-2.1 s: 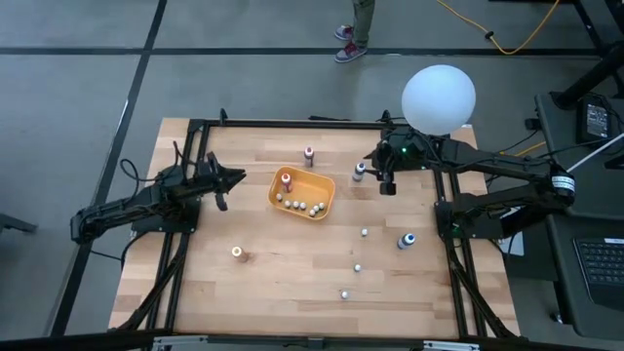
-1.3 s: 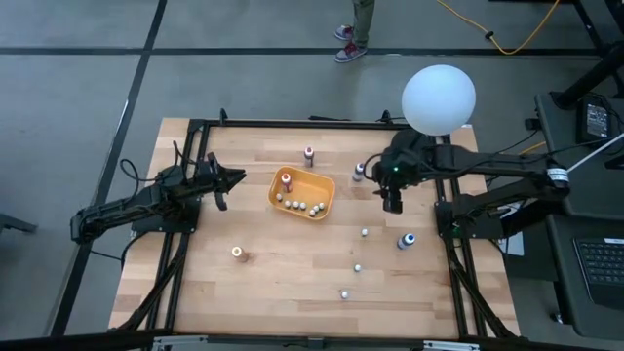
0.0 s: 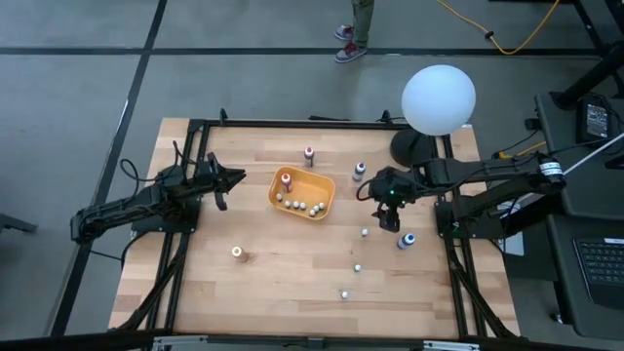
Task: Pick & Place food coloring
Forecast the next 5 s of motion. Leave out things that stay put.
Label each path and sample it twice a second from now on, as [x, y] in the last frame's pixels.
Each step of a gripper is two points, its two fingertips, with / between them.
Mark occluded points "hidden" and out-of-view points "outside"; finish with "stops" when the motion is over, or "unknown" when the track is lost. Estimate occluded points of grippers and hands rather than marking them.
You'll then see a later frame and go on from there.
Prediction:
robot's right gripper: [372, 216]/[374, 199] [372, 213]/[374, 196] [374, 218]/[374, 201] [374, 218]/[373, 201] [374, 218]/[373, 201] [374, 219]/[373, 201] [372, 213]/[374, 196] [374, 227]/[376, 211] [369, 235]/[373, 219] [367, 237]/[372, 222] [363, 237]/[368, 222]

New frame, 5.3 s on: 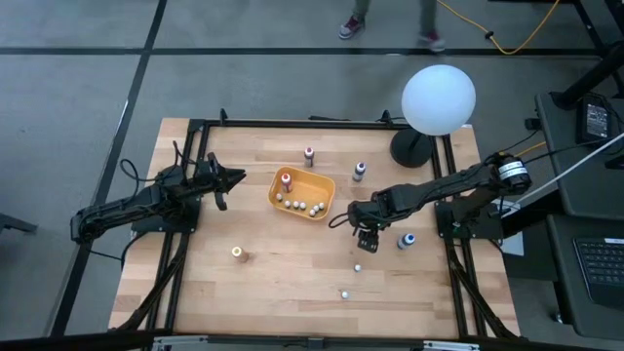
robot's right gripper: [362, 237]/[366, 222] [362, 236]/[368, 222] [362, 236]/[368, 222] [363, 232]/[366, 225] [364, 233]/[366, 229] [349, 209]/[350, 204] [332, 179]/[333, 174] [310, 183]/[311, 178] [308, 192]/[309, 188] [309, 202]/[310, 197] [309, 204]/[310, 200]

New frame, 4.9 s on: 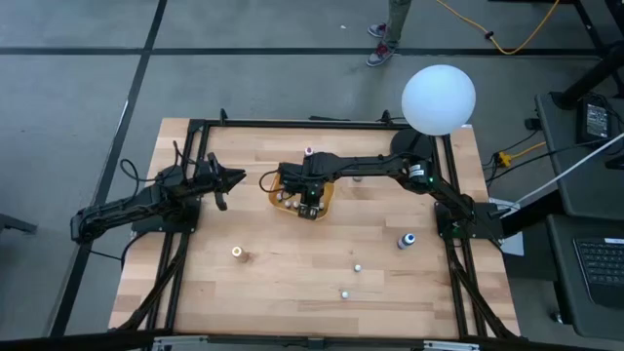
robot's right gripper: [309, 203]/[310, 199] [308, 206]/[310, 201] [308, 207]/[310, 199] [316, 192]/[318, 183] [329, 181]/[330, 171] [359, 206]/[357, 194] [385, 244]/[383, 233] [382, 249]/[377, 239] [370, 262]/[364, 242] [364, 273]/[360, 254] [358, 278]/[355, 259]

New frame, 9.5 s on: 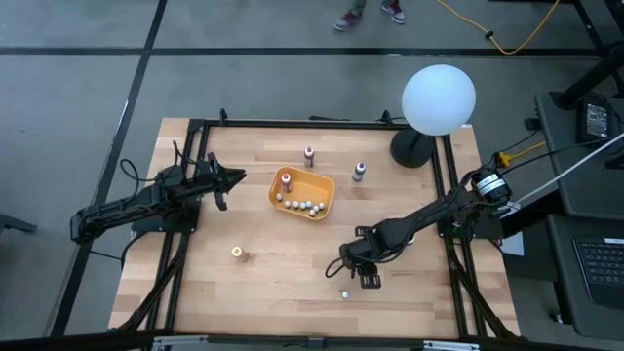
robot's right gripper: [359, 271]/[358, 261] [358, 270]/[357, 263] [357, 270]/[356, 264] [357, 271]/[356, 265] [357, 274]/[355, 263] [356, 271]/[355, 264] [355, 264]/[354, 259] [338, 233]/[337, 229] [316, 191]/[316, 187] [301, 185]/[302, 180] [301, 180]/[301, 175]

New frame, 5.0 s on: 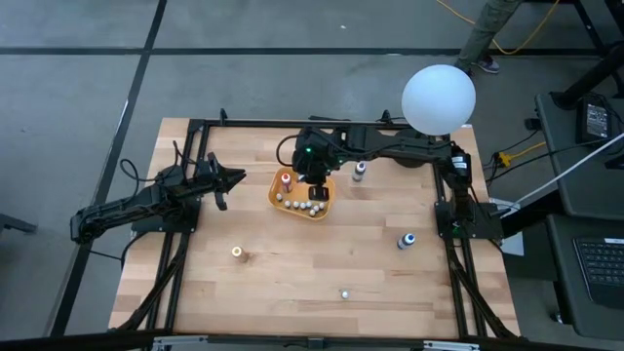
small white-capped food coloring bottle: [301, 177] [303, 179] [302, 180] [298, 186] [299, 196] [299, 201] stops
robot's right gripper: [301, 181]/[301, 176] [304, 182]/[304, 177] [303, 182]/[303, 178] [300, 187]/[300, 183] [298, 194]/[299, 190] [299, 197]/[300, 193] [299, 199]/[300, 195] [299, 201]/[299, 196] [297, 198]/[298, 189] [304, 186]/[305, 178] [315, 201]/[315, 192]

